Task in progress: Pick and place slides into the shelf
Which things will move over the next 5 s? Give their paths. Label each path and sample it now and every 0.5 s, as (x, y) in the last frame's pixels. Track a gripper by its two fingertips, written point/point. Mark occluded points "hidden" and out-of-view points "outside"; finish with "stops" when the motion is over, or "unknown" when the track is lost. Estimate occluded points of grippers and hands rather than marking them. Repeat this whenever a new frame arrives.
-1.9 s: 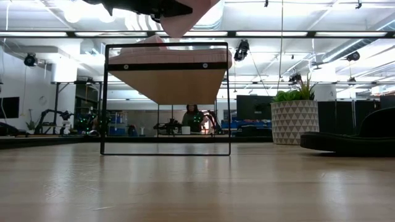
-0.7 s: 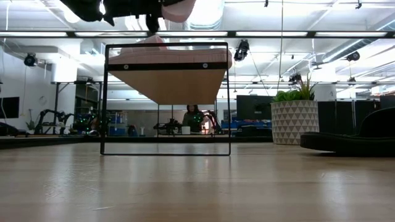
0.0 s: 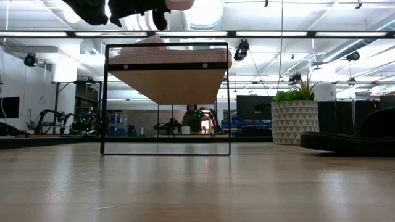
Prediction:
pink slide sandal: (180, 2) (189, 2) (191, 1) (189, 1) (186, 1) hidden hidden hidden hidden hidden hidden

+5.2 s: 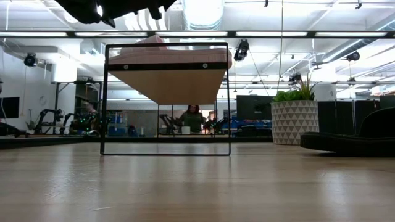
pink slide sandal: hidden hidden (201, 3) (204, 10) (211, 9) (216, 5) (218, 3) (228, 2) (229, 1) (223, 2) (212, 9)
robot's left gripper: outside outside outside/(185, 1) (179, 19)/(180, 20) (181, 18)/(181, 19) (184, 10)/(184, 11) (186, 5)/(186, 6) outside/(193, 1) outside outside outside

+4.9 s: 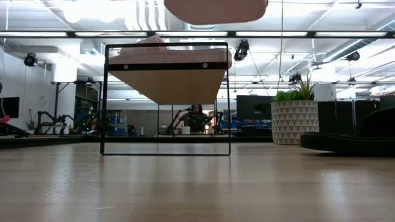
pink slide sandal: (215, 3) (199, 30) (189, 48) (187, 60) (186, 65) stops
robot's right gripper: outside (192, 15)/(192, 15) (181, 30)/(181, 30) (180, 48)/(180, 48) (178, 51)/(178, 51) (176, 52)/(176, 52) (176, 55)/(174, 52) (175, 50)/(173, 45) (178, 52)/(174, 46) (188, 65)/(184, 60) (196, 61)/(194, 56)

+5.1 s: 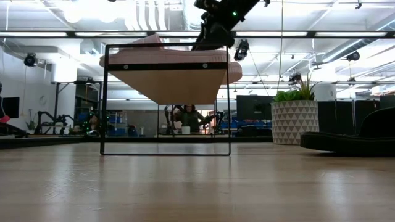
pink slide sandal: (185, 64) (185, 64) (185, 64) (185, 64) (181, 64) (175, 66) stops
robot's left gripper: outside outside outside outside outside outside outside outside outside outside (142, 10)/(143, 2)
robot's right gripper: (194, 56)/(192, 52) (188, 52)/(184, 48) (181, 63)/(178, 57) (178, 64)/(178, 64) (173, 58)/(173, 57) (168, 62)/(168, 62) (169, 63)/(169, 63) (172, 68)/(169, 64) (183, 67)/(179, 63) (198, 34)/(197, 37) (236, 9)/(235, 17)

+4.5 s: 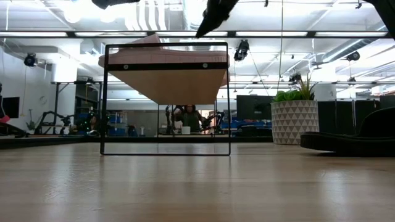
robot's left gripper: outside (142, 10)/(143, 2) (142, 12)/(143, 5) (145, 9)/(144, 1) (145, 7)/outside (146, 9)/outside (149, 14)/(148, 5) (148, 14)/(147, 5) (148, 16)/(147, 8) (149, 17)/(149, 9) (153, 23)/(152, 16)
robot's right gripper: (198, 34)/(197, 37) (236, 9)/(235, 17) outside outside outside outside outside outside outside outside outside

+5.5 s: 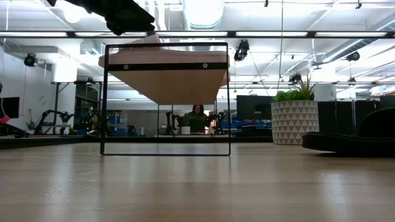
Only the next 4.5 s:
robot's left gripper: (154, 26)/(153, 19) (154, 27)/(154, 19) (154, 27)/(153, 20) outside outside outside outside outside outside outside

